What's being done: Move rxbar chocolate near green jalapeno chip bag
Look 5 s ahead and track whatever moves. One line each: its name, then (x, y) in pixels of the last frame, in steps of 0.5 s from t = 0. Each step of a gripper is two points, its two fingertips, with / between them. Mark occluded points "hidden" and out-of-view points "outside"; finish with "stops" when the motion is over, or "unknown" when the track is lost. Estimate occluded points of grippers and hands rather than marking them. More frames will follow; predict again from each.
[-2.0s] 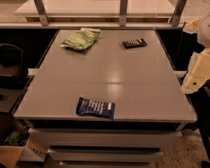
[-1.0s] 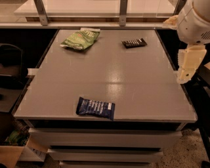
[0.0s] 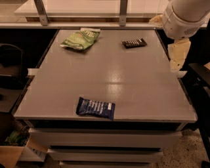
robot gripper with yellow fingers: (173, 71)/(150, 22) (165, 63)/(138, 22) (157, 55)/(126, 22) (151, 50)/(119, 23) (147, 51)/(118, 24) (146, 53)/(119, 27) (146, 55)/(120, 31) (147, 56)/(123, 32) (148, 57)/(124, 33) (149, 57)/(126, 34) (148, 55)/(131, 38)

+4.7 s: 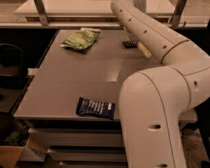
black rxbar chocolate bar: (134, 43) (136, 46) (137, 48) (137, 48) (137, 48) (137, 45) (137, 41) (134, 37) (127, 33) (120, 29) (113, 28)
robot gripper with yellow fingers: (149, 57)/(126, 34) (147, 54)/(134, 40) (146, 51)/(142, 45) (146, 51)/(142, 45) (146, 51)/(143, 45) (146, 48)/(143, 42) (145, 40)/(142, 36) (141, 33)/(139, 31) (135, 29)/(132, 27) (127, 25)/(125, 23) (120, 24)/(118, 21)

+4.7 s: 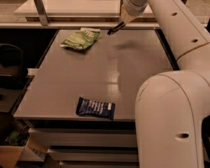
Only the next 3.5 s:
black rxbar chocolate bar: (117, 28) (110, 28) (103, 29) (97, 30) (94, 31) (94, 36) (97, 47) (97, 47)
robot gripper with yellow fingers: (125, 24)/(123, 21) (118, 24)/(116, 21) (111, 23)/(109, 21) (105, 24)/(103, 22) (102, 26)/(100, 23) (101, 28)/(97, 22) (104, 33)/(93, 17) (111, 38)/(89, 7)

